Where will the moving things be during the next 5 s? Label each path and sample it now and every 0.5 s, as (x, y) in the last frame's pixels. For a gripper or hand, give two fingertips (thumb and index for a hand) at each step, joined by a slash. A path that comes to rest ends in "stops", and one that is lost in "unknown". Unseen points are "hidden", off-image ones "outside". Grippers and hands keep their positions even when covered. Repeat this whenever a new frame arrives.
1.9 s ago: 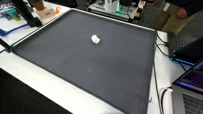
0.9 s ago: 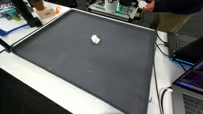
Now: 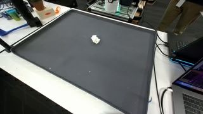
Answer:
gripper: outside outside (99, 4)/(112, 6) (91, 20)/(101, 23) (95, 24)/(105, 27) (93, 23)/(103, 26) (86, 19)/(97, 22) (100, 19)/(111, 24) (101, 19)/(110, 25) (101, 19)/(110, 25) (98, 19)/(106, 26)

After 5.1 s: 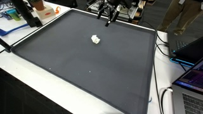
gripper: (98, 19)/(106, 27) (96, 26)/(104, 33) (92, 29)/(100, 36) (90, 29)/(99, 36) (86, 27)/(97, 32) (90, 20)/(102, 24) (91, 21)/(104, 24) (91, 16)/(105, 21) (91, 12)/(105, 16) (90, 12)/(104, 16) (86, 12)/(100, 18)

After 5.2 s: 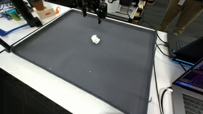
gripper: (85, 17)/(98, 24) (81, 27)/(93, 36) (81, 27)/(93, 35) (78, 28)/(90, 37) (75, 27)/(88, 35) (75, 32)/(86, 40) (74, 33)/(85, 40) (70, 31)/(77, 40) (68, 31)/(73, 41) (74, 28)/(80, 37) (76, 26)/(81, 35)

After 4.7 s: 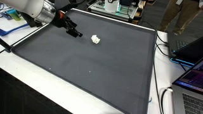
white plastic scraper with marker tags: hidden hidden hidden hidden (201, 9) (201, 9) (202, 11) hidden hidden hidden (104, 3)
human hand: outside outside outside outside (200, 13)/(201, 16) (199, 14)/(201, 17) (200, 15)/(201, 17) outside outside outside (106, 5)/(100, 10)
gripper: (76, 26)/(81, 35) (76, 26)/(81, 35) (76, 27)/(77, 37) (76, 23)/(75, 31) (79, 22)/(80, 29) (87, 15)/(93, 18) (95, 4)/(106, 6) outside outside outside outside

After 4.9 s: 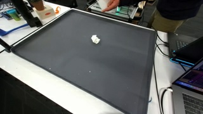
white plastic scraper with marker tags: (106, 3) (94, 1) (85, 0) (81, 0) (81, 0) (81, 0) (85, 2) (92, 9) (95, 13) (97, 16) (98, 18)
human hand: (108, 5)/(102, 11) (96, 1)/(90, 5) (88, 0)/(83, 3) (139, 9)/(138, 12) outside outside outside (196, 9)/(198, 11) outside outside outside
gripper: outside outside outside outside outside outside (85, 2)/(85, 2) (92, 13)/(92, 13) (93, 14)/(93, 14) (96, 18)/(96, 19) (96, 20)/(96, 20)

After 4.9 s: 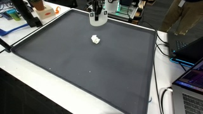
white plastic scraper with marker tags: (98, 18) (98, 20) (96, 24) (95, 28) (95, 29) (94, 30) (94, 32) (94, 31) (94, 31) (93, 30) (92, 29)
gripper: (96, 20)/(96, 20) (96, 21)/(96, 21) (94, 25)/(94, 26) (93, 31)/(93, 31) (92, 31)/(92, 31) (92, 32)/(92, 33) (92, 33)/(92, 34) (92, 33)/(92, 34) (92, 33)/(92, 33) (90, 32)/(90, 33) (90, 31)/(90, 32)

